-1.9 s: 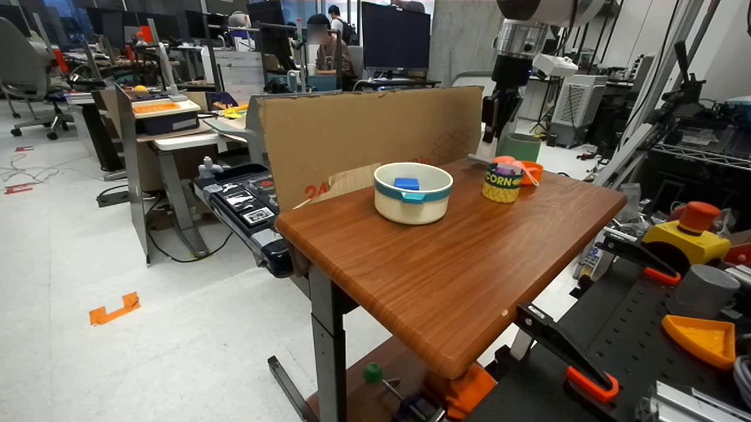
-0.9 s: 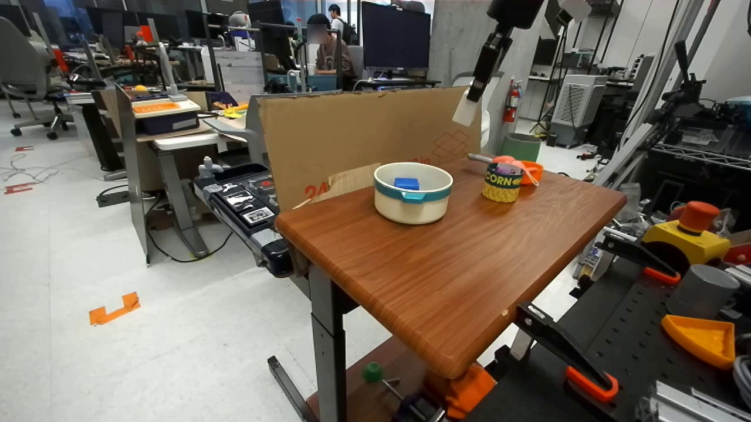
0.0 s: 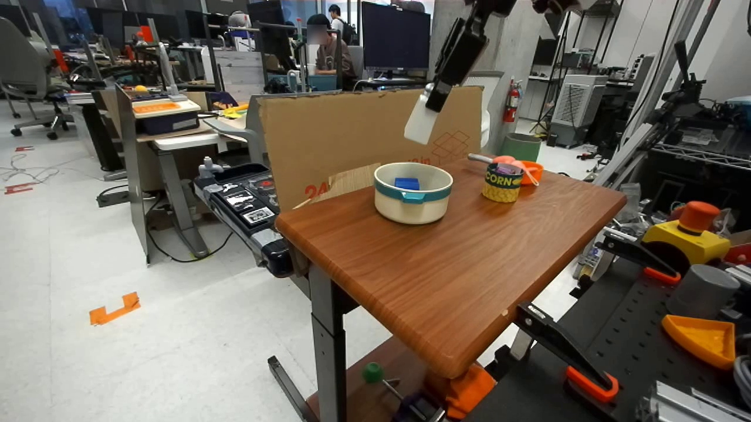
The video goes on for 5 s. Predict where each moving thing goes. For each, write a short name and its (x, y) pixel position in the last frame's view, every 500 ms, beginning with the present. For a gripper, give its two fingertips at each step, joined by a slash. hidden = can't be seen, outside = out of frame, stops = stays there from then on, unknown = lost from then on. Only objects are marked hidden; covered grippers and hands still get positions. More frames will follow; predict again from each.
small white bottle: (422, 117) (425, 143) (414, 190) stops
gripper: (431, 105)/(432, 110) (434, 128)/(436, 134) (441, 122)/(449, 137) (451, 101)/(459, 117) (482, 108)/(489, 124) (498, 141)/(506, 158) (506, 142)/(515, 155) (512, 146)/(521, 156) (514, 168)/(527, 179) stops

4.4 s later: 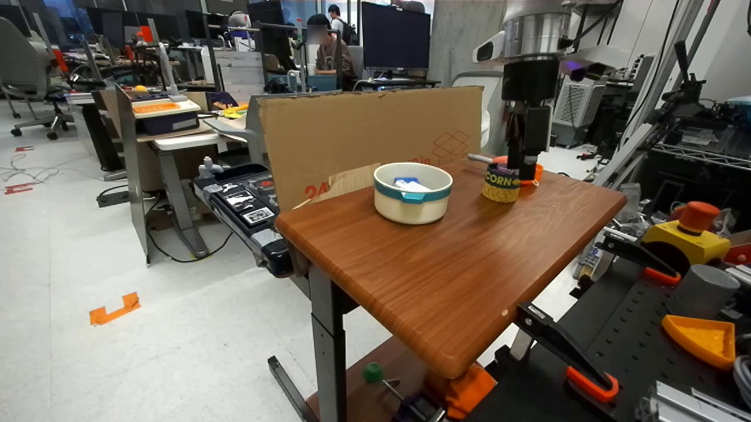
yellow and green corn can: (502, 183) (501, 183) (500, 183) (501, 183) (502, 183) (501, 180) (499, 172) (473, 160) (447, 148) (426, 142) (424, 143)
gripper: (514, 170)/(526, 180) (515, 164)/(526, 177) (512, 177)/(523, 192) (510, 176)/(519, 191) (507, 184)/(511, 191) (506, 181)/(506, 182) (503, 169)/(503, 170) (491, 154)/(491, 156) (454, 146)/(455, 147) (435, 141)/(436, 142) (433, 142)/(434, 143)

